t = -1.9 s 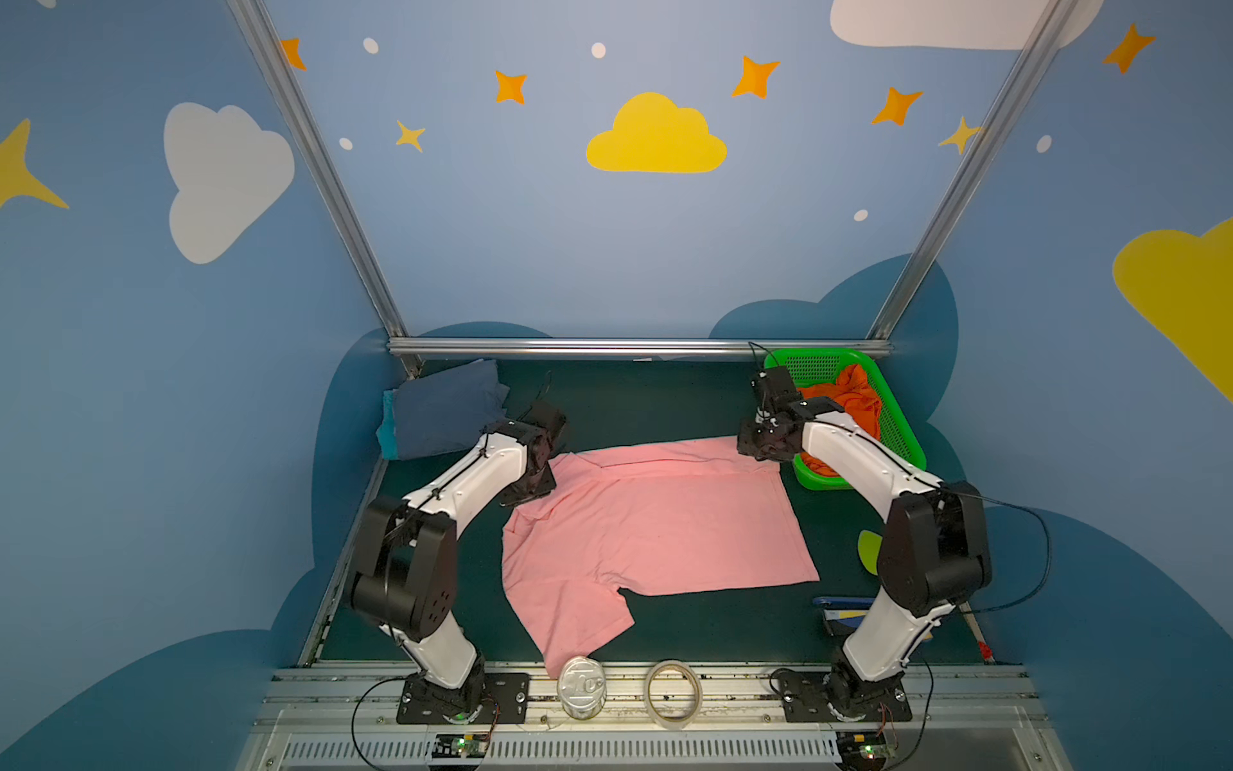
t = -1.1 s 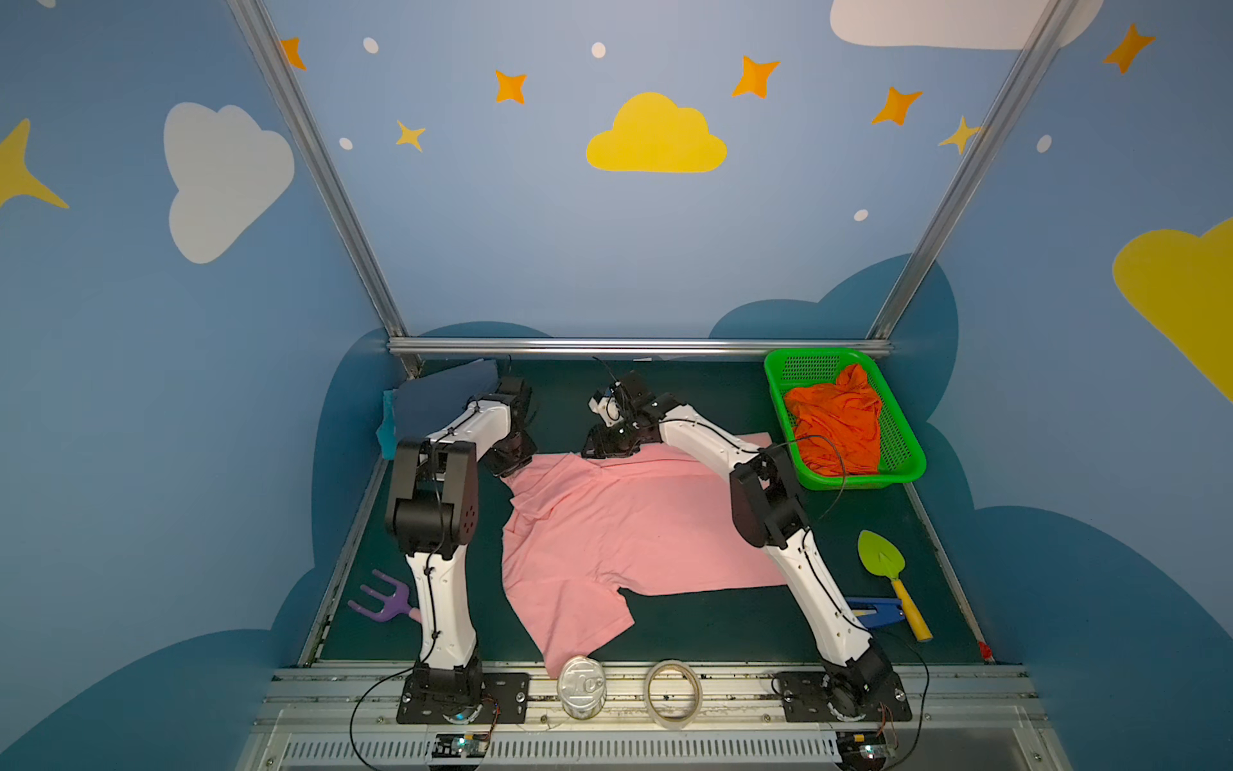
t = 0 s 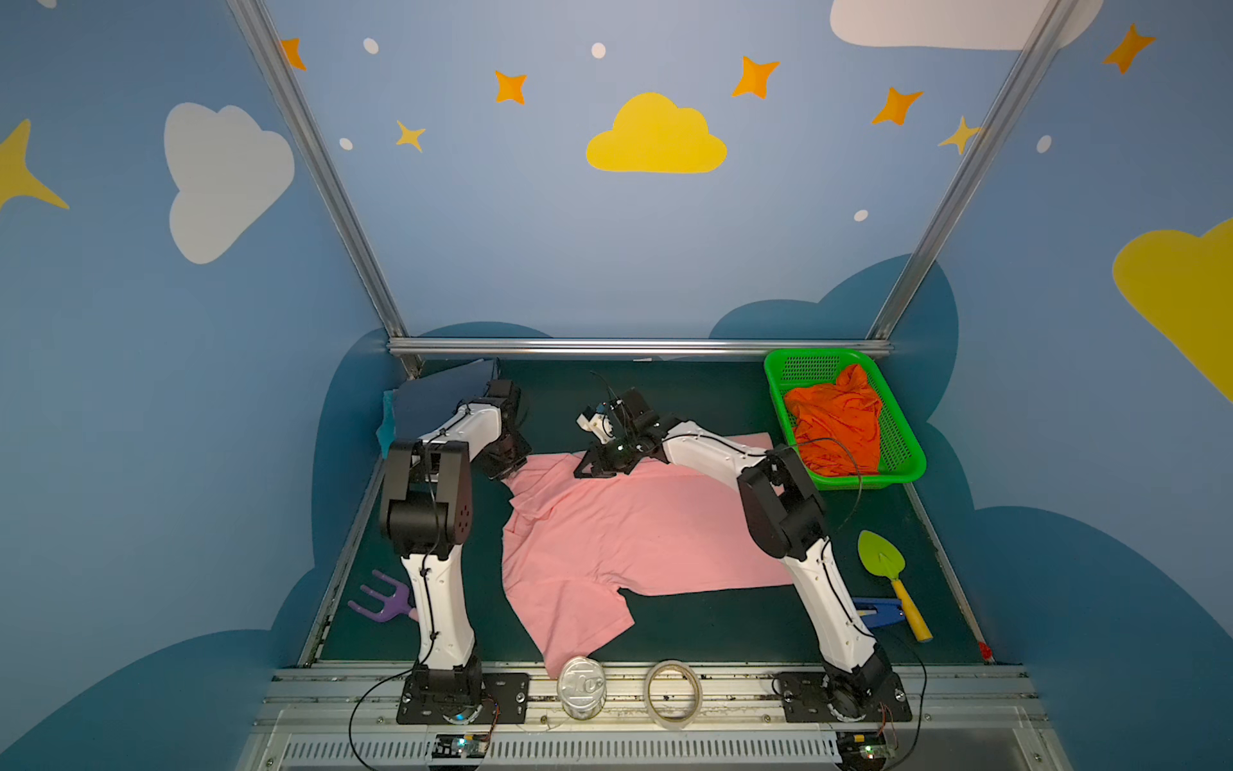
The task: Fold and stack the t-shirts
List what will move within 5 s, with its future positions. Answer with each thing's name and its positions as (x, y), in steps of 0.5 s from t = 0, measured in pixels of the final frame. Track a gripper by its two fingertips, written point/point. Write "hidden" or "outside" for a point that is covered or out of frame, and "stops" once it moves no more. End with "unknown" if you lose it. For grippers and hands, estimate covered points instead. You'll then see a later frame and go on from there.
robot's left gripper: (506, 475)/(513, 470) (506, 475)/(513, 470) (506, 475)/(513, 470) (506, 475)/(513, 471) (506, 475)/(512, 471) (504, 473)/(510, 469) (501, 472)/(512, 466) (528, 490)/(540, 485) (535, 503)/(539, 501) (545, 496)/(545, 496) (517, 554)/(529, 550)
robot's right gripper: (573, 476)/(573, 476) (561, 447)/(574, 444) (563, 459)/(572, 457) (565, 473)/(565, 473) (582, 489)/(582, 489) (605, 536)/(616, 531) (638, 474)/(646, 472) (580, 491)/(588, 489) (585, 502)/(594, 501) (598, 507)/(607, 506) (601, 507)/(610, 506)

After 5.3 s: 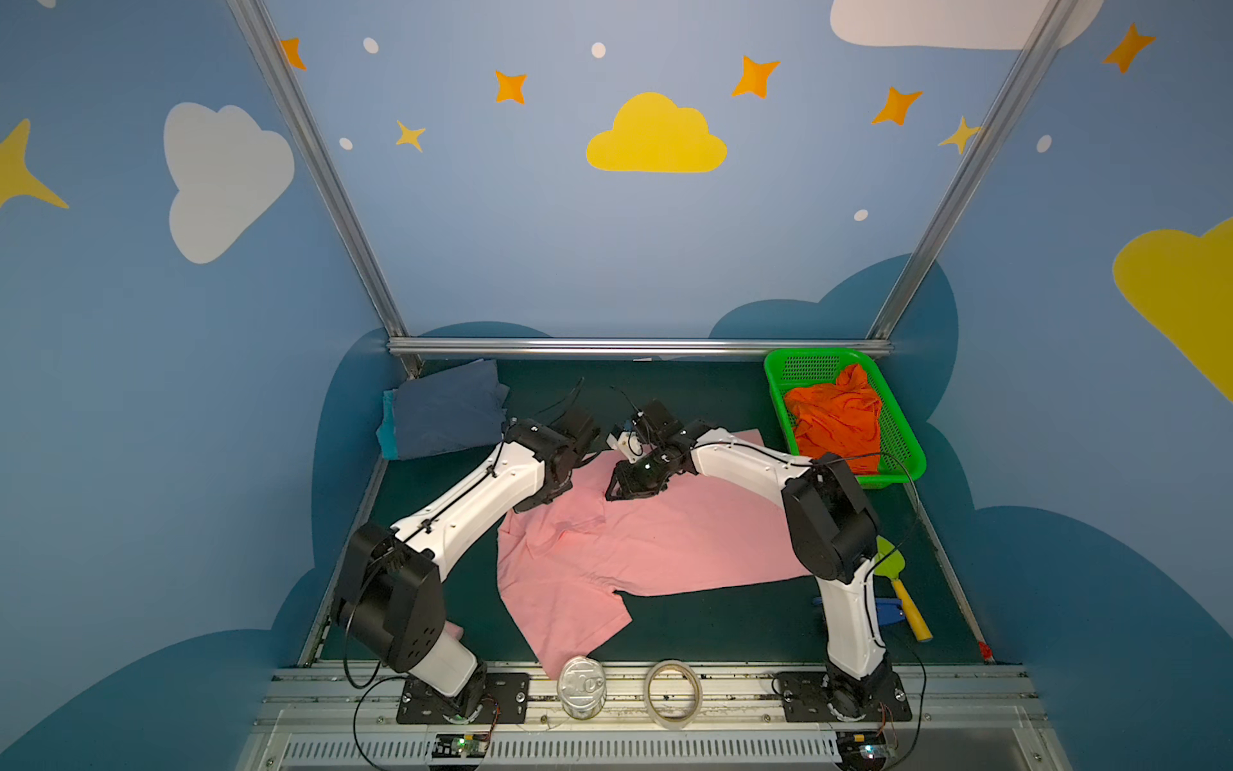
pink t-shirt: (638, 534) (635, 532) (628, 530) (628, 530) (628, 530) (628, 529) (629, 527) (630, 517) (630, 500) stops
robot's left gripper: (521, 496)/(534, 490) (526, 531)/(534, 527) (521, 516)/(530, 513) (519, 594)/(535, 591) (505, 658)/(541, 639) (528, 645)/(535, 642) (534, 623)/(535, 622) (533, 569)/(533, 569) (522, 518)/(522, 518) (520, 506)/(521, 505) (506, 466)/(511, 462)
robot's right gripper: (605, 499)/(615, 498) (595, 520)/(604, 519) (651, 504)/(660, 503) (741, 555)/(759, 556) (755, 563)/(790, 573) (760, 562)/(794, 579) (765, 562)/(797, 580) (771, 556)/(771, 556) (767, 501)/(767, 501) (763, 480)/(765, 481) (755, 467)/(771, 475)

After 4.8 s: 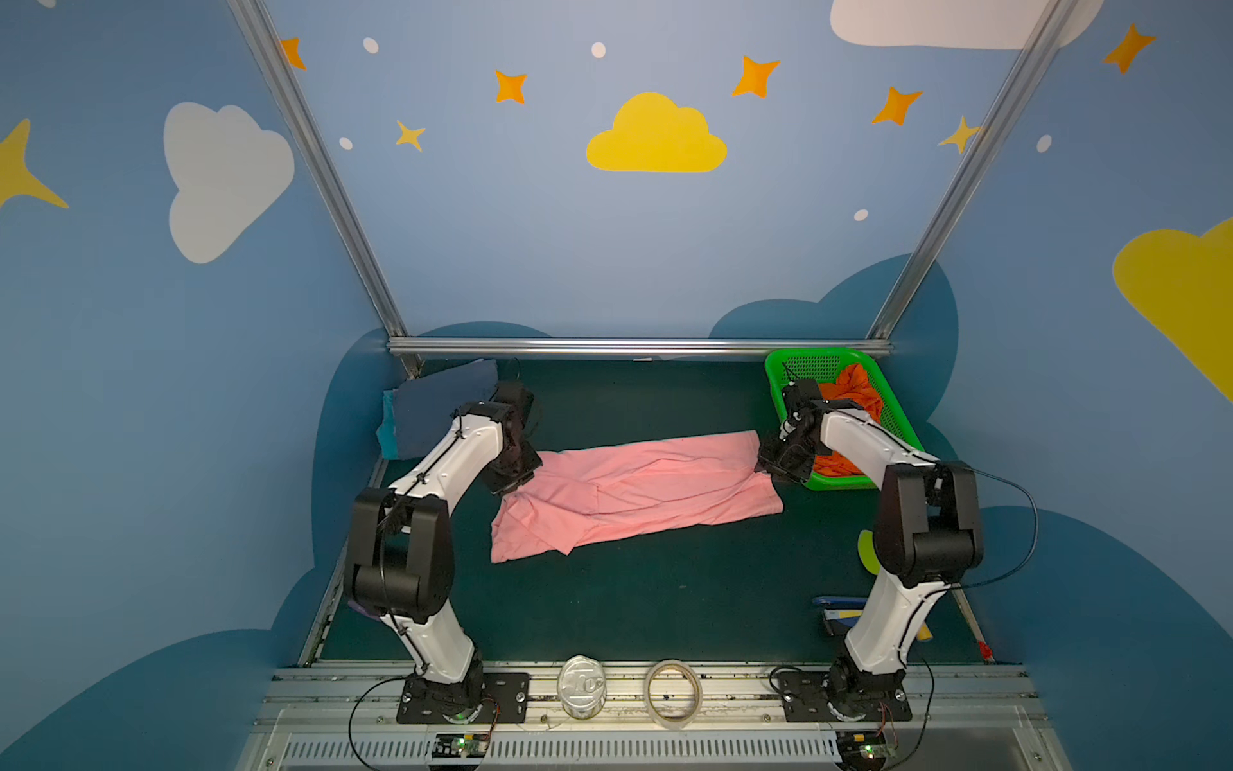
robot's left gripper: (515, 488)/(521, 484) (513, 486)/(522, 481) (543, 536)/(563, 527) (558, 504)/(558, 504) (536, 469)/(543, 467) (543, 497)/(544, 497) (527, 478)/(530, 477) (535, 470)/(539, 470) (573, 504)/(574, 504) (611, 454)/(613, 454) (574, 492)/(578, 491)
robot's right gripper: (756, 470)/(772, 479) (727, 467)/(733, 468) (693, 510)/(696, 510) (692, 510)/(695, 510) (691, 511)/(695, 511) (676, 501)/(679, 501) (671, 502)/(673, 502) (675, 498)/(677, 498) (685, 501)/(686, 501) (696, 502)/(697, 502) (729, 500)/(729, 500)

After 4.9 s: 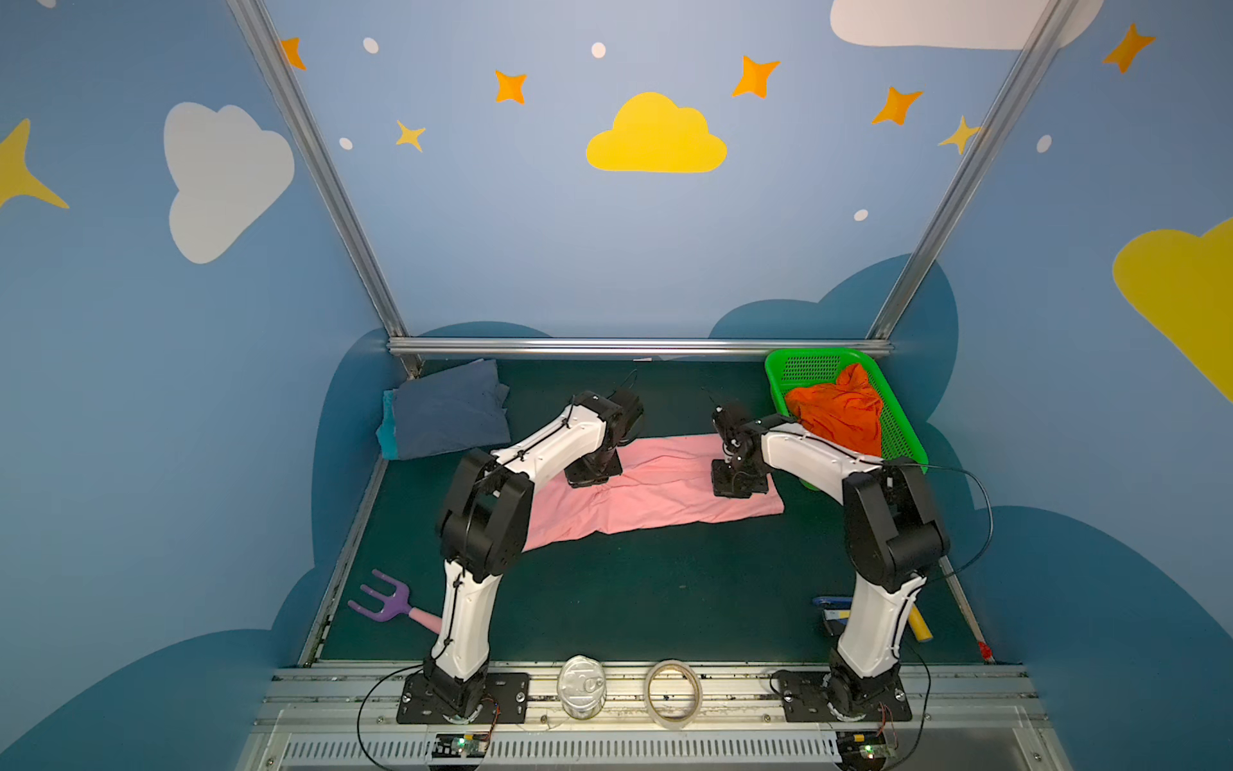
pink t-shirt: (632, 488) (643, 494) (651, 501) (645, 515) (645, 515) (645, 515) (645, 515) (644, 515) (642, 501) (640, 474) (640, 463)
robot's left gripper: (583, 483)/(587, 482) (561, 499)/(564, 498) (608, 446)/(613, 445) (632, 427)/(651, 421) (596, 407)/(625, 397) (573, 549)/(590, 546) (584, 623)/(611, 620) (603, 626)/(609, 625) (611, 607)/(612, 607) (607, 510)/(610, 508) (594, 501)/(614, 490)
robot's right gripper: (727, 496)/(728, 496) (729, 538)/(729, 538) (693, 587)/(693, 587) (604, 587)/(604, 587) (654, 575)/(662, 571) (745, 610)/(770, 608) (722, 633)/(748, 631) (707, 628)/(728, 627) (706, 577)/(706, 577) (692, 499)/(692, 499) (679, 482)/(679, 482)

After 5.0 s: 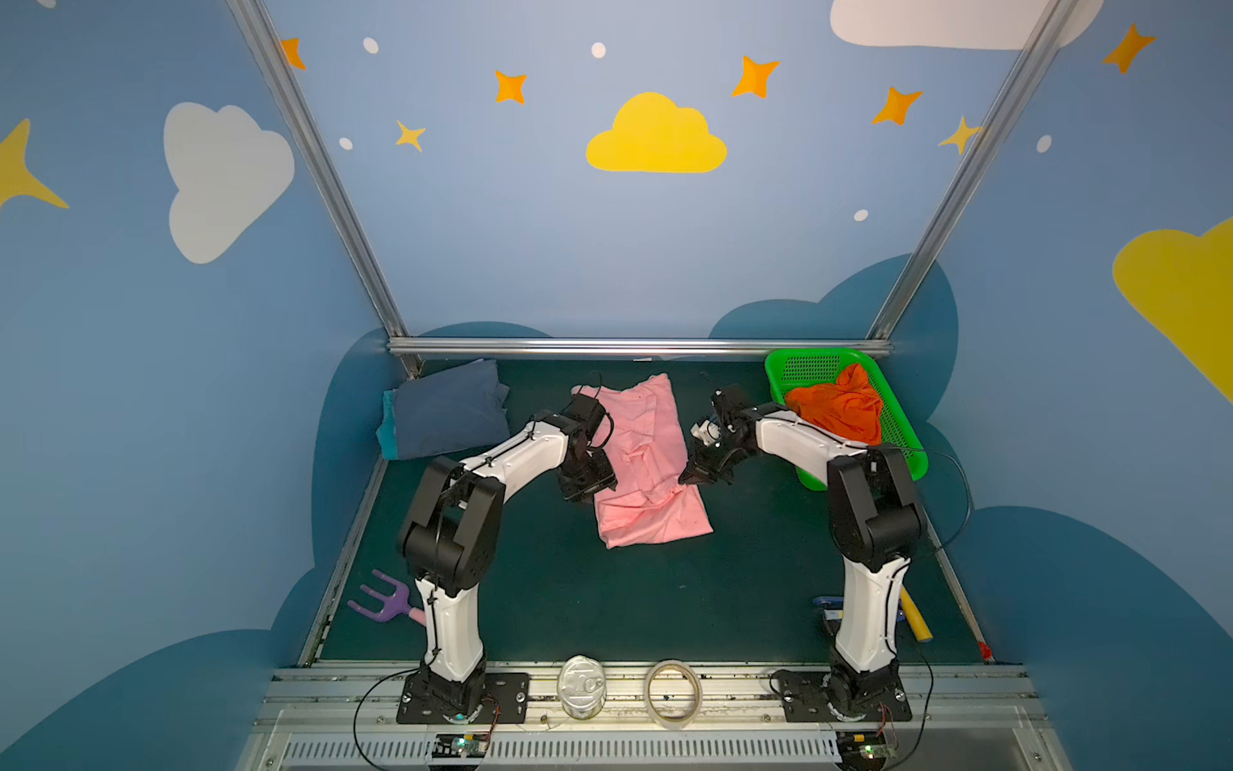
robot's left gripper: (594, 501)/(614, 490) (601, 513)/(623, 503) (604, 507)/(604, 507) (599, 473)/(600, 473) (590, 446)/(590, 446) (568, 438)/(581, 433) (607, 514)/(618, 512) (585, 537)/(593, 534) (562, 554)/(588, 546) (574, 552)/(589, 546) (557, 535)/(577, 526)
robot's right gripper: (679, 482)/(679, 482) (677, 482)/(677, 482) (678, 481)/(678, 481) (675, 463)/(675, 463) (673, 440)/(673, 440) (680, 425)/(688, 431) (678, 471)/(682, 472) (705, 524)/(705, 524) (682, 526)/(694, 528) (680, 537)/(680, 537) (692, 489)/(699, 491)

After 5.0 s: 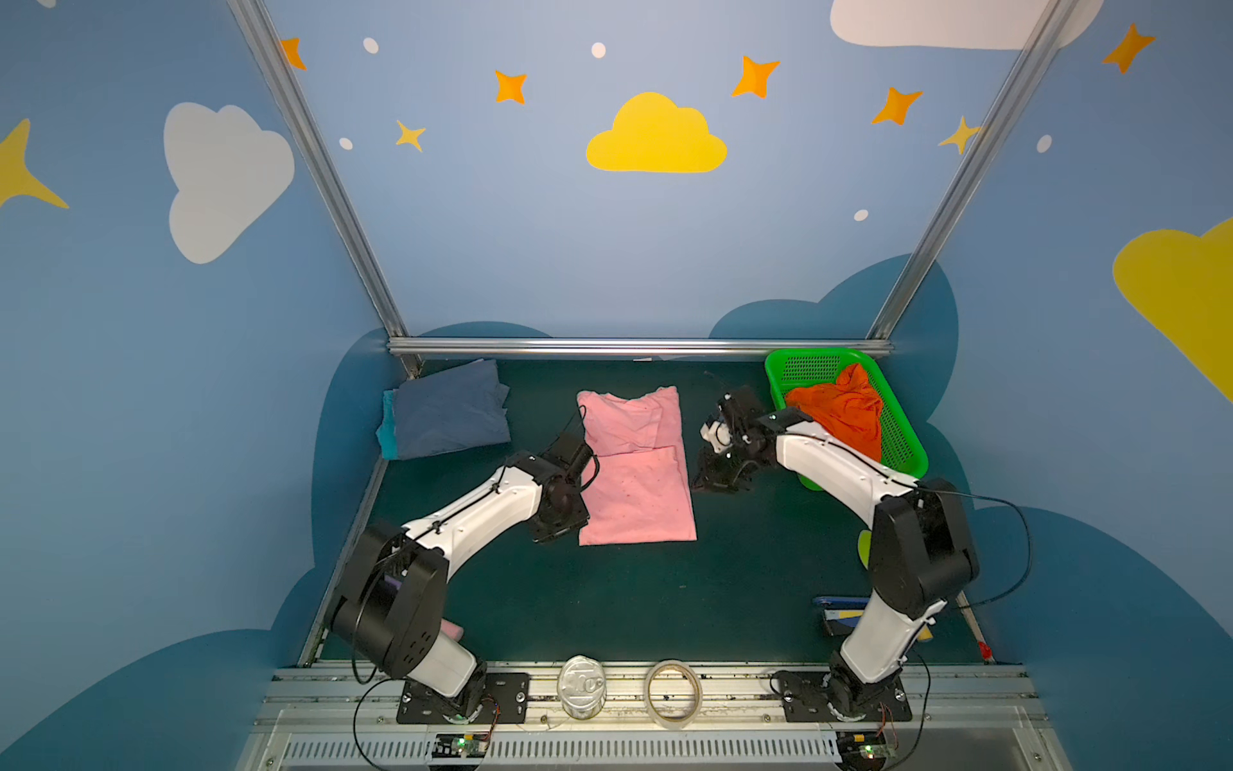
pink t-shirt: (634, 468) (634, 468) (634, 468) (635, 468) (641, 465) (644, 465) (644, 465) (649, 472) (660, 489) (670, 499) (674, 501)
robot's left gripper: (557, 535)/(577, 526) (564, 533)/(576, 528) (566, 535)/(582, 528) (568, 532)/(584, 526) (568, 532)/(584, 525) (564, 533)/(587, 523) (586, 541)/(617, 530) (613, 544)/(614, 544) (605, 541)/(605, 541) (616, 482)/(616, 482) (619, 456)/(619, 456)
robot's right gripper: (692, 489)/(699, 491) (672, 464)/(678, 466) (667, 459)/(676, 462) (678, 452)/(678, 452) (687, 453)/(688, 453) (713, 469)/(721, 472) (692, 520)/(711, 526) (698, 529)/(698, 529) (719, 546)/(719, 546) (739, 502)/(739, 502) (730, 467)/(730, 467)

